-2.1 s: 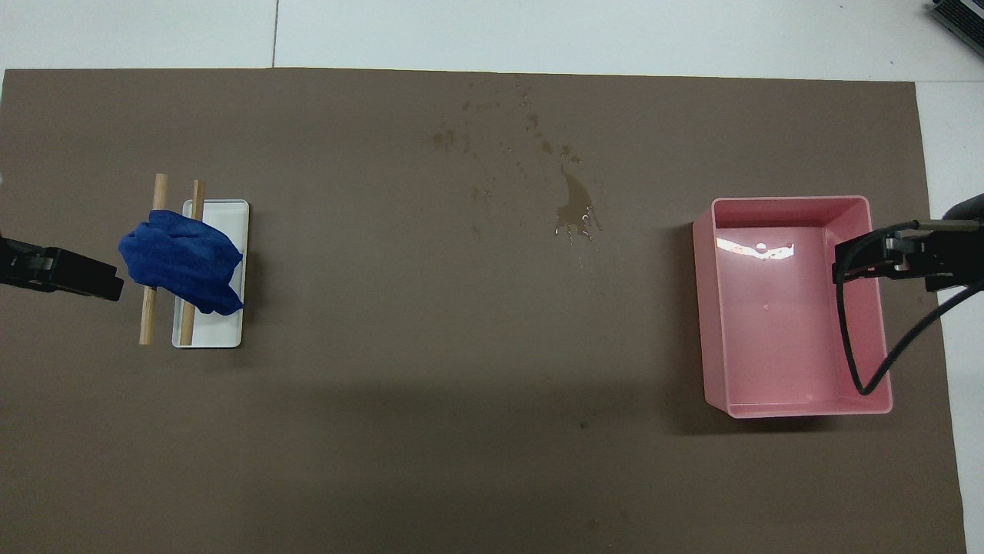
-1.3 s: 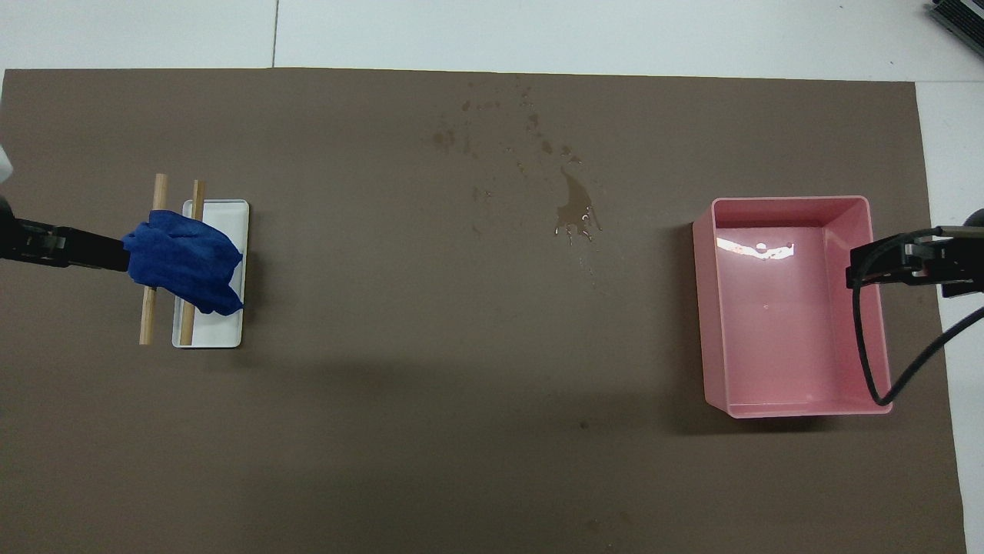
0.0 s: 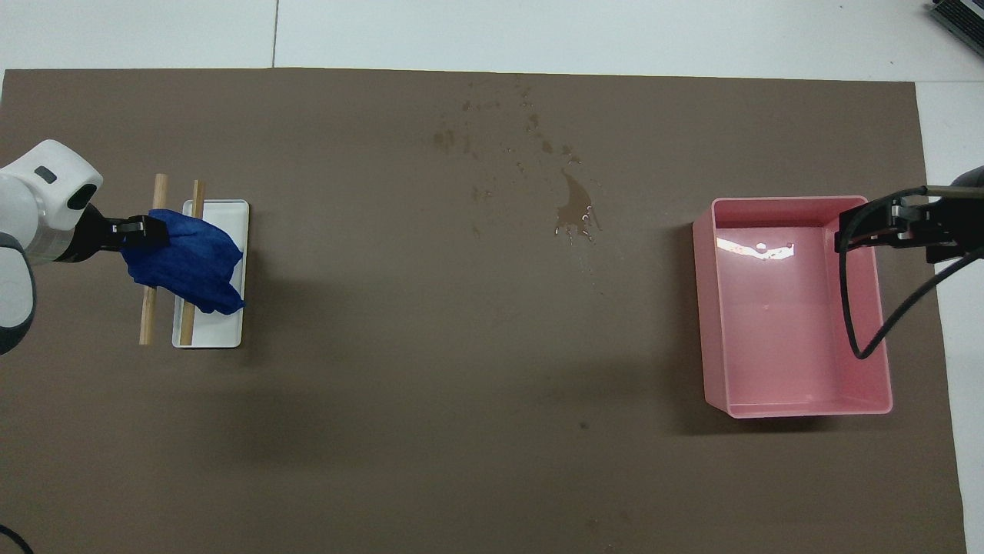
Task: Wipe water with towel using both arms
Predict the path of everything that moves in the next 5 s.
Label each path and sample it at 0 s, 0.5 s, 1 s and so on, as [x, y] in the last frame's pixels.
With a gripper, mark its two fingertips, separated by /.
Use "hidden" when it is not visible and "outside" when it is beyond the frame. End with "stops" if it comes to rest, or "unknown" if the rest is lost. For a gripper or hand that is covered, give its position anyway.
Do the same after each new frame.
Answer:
blue towel: [184, 260] [185, 255] [231, 248] [343, 244] [424, 228] [458, 204] [467, 209] [473, 217] [469, 213] [482, 203] [506, 184]
robot's left gripper: [160, 237]/[113, 243] [149, 237]/[134, 240] [179, 221]/[168, 227] [299, 221]/[293, 234] [375, 197]/[376, 213] [427, 188]/[429, 204] [435, 197]/[438, 213] [456, 215]/[458, 231] [456, 193]/[460, 208] [470, 196]/[474, 212] [410, 154]/[421, 227]
robot's right gripper: [927, 252]/[841, 243] [924, 253]/[837, 244] [921, 253]/[835, 244] [847, 260]/[770, 240] [683, 272]/[620, 219] [547, 292]/[506, 216] [500, 255]/[474, 177] [488, 226]/[476, 147] [475, 215]/[468, 178] [490, 184]/[487, 172] [523, 131]/[521, 121]

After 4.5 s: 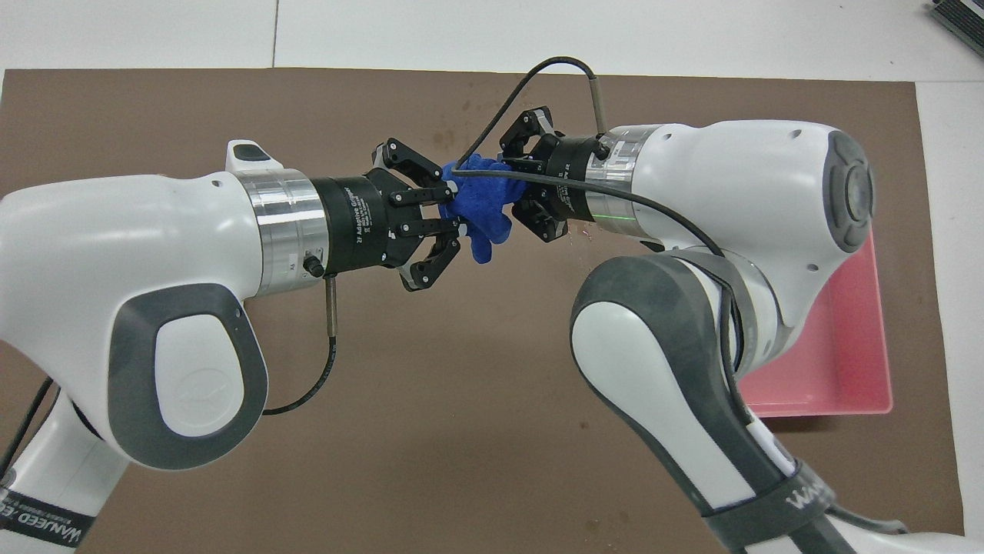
blue towel: [483, 202] [508, 183] [534, 164] [559, 145] [564, 170] [566, 195] [574, 246] [595, 317] [647, 354] [745, 319] [796, 315]
robot's left gripper: [469, 195]/[473, 211] [400, 150]/[409, 229] [267, 146]/[229, 214] [210, 236]/[128, 243] [147, 264]/[57, 262] [139, 263]/[48, 259] [136, 274]/[45, 271] [136, 277]/[45, 274] [130, 276]/[39, 274] [114, 275]/[23, 275] [117, 275]/[26, 275]
robot's right gripper: [493, 179]/[490, 168] [524, 129]/[521, 119] [576, 93]/[573, 85] [575, 106]/[570, 100] [569, 163]/[565, 157] [572, 192]/[567, 187] [577, 246]/[572, 241] [592, 320]/[587, 315] [647, 341]/[640, 336] [760, 292]/[752, 286] [835, 282]/[827, 279]

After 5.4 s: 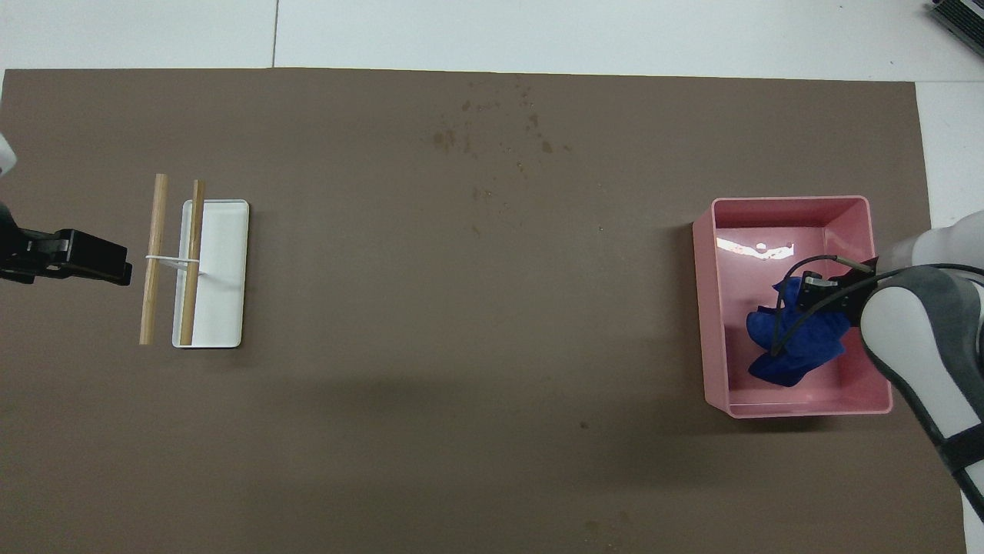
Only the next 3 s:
blue towel: [796, 332] [762, 339] [752, 343] stops
robot's right gripper: [804, 313]/[796, 310] [761, 327]/[745, 322] [835, 324]/[772, 304] [922, 275]/[839, 259] [962, 263]/[872, 247] [956, 282]/[866, 267] [953, 284]/[864, 269]

